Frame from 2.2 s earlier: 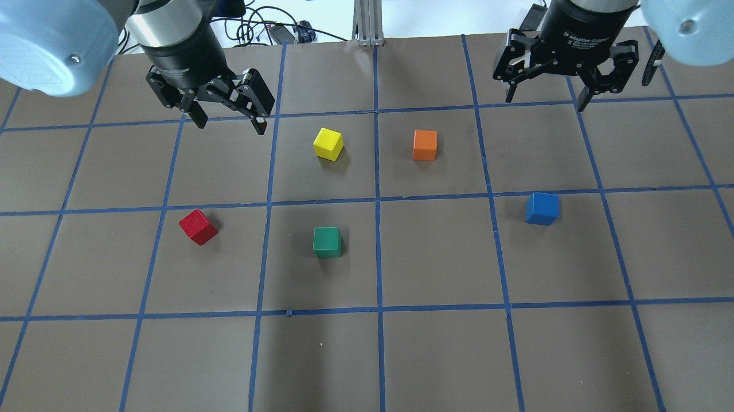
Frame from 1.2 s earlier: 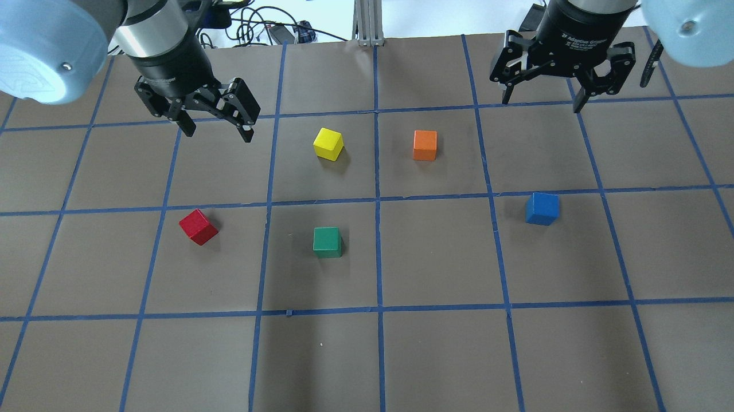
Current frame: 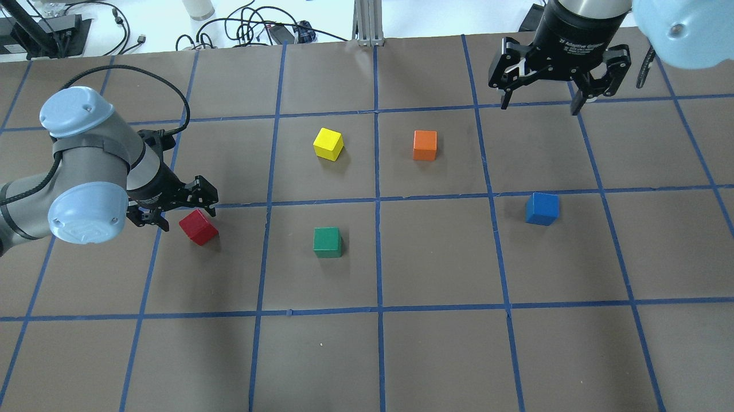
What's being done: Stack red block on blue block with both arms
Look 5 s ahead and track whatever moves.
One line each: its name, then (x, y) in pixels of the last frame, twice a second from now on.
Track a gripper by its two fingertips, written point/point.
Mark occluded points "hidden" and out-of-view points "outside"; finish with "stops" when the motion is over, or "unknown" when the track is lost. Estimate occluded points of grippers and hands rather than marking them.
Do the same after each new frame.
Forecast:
red block: (198, 227) (198, 227) (197, 227) (221, 217) (307, 183) (371, 179) (392, 209) (392, 216) stops
robot's left gripper: (170, 227)/(212, 213) (171, 231)/(211, 215) (181, 233)/(214, 220) (188, 218)/(212, 212) (271, 154)/(296, 152) (369, 183)/(395, 183) (379, 213)/(403, 213) (378, 216)/(404, 216) (339, 185)/(383, 183) (259, 154)/(309, 152) (195, 154)/(249, 154)
robot's right gripper: (507, 104)/(571, 110) (509, 102)/(572, 108) (509, 103)/(573, 108) (510, 103)/(574, 108) (511, 103)/(575, 108) (514, 104)/(578, 108) (513, 104)/(577, 108) (513, 104)/(577, 109) (505, 108)/(568, 114) (457, 135)/(514, 142) (388, 172)/(435, 182)

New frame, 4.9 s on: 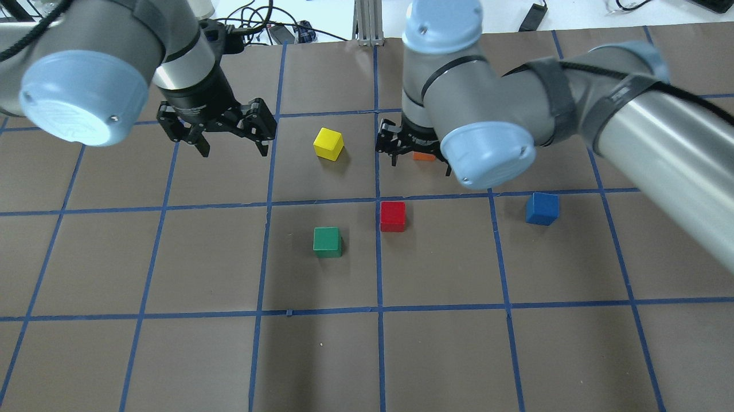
red block: (392, 216) (392, 216) (396, 215) (435, 198) (473, 182) (539, 187) (556, 189) (557, 194) stops
robot's left gripper: (211, 153)/(264, 152) (173, 163)/(227, 165) (173, 169)/(226, 171) (174, 172)/(227, 174) (178, 174)/(230, 176) (180, 173)/(232, 175) (176, 169)/(229, 171) stops
robot's right gripper: (401, 160)/(450, 169) (378, 193)/(421, 202) (382, 211)/(421, 218) (395, 204)/(419, 208) (456, 178)/(482, 182) (527, 183)/(555, 186) (544, 184)/(572, 187) (545, 189)/(572, 192) (542, 198)/(569, 201) stops

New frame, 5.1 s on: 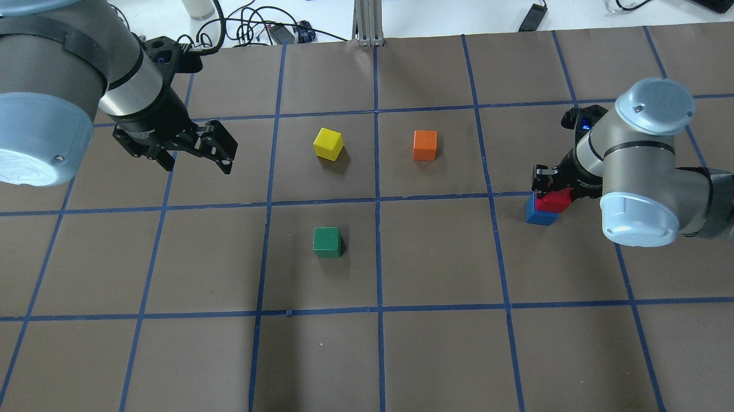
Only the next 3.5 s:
robot's left gripper: (175, 167)/(228, 169) (175, 167)/(228, 169) (174, 162)/(228, 164) (174, 156)/(228, 158) (170, 149)/(224, 152) (170, 142)/(225, 145) stops
robot's right gripper: (542, 193)/(568, 197) (538, 190)/(575, 195) (551, 159)/(602, 165) (537, 142)/(599, 150) (529, 109)/(593, 116) (525, 100)/(589, 111) stops

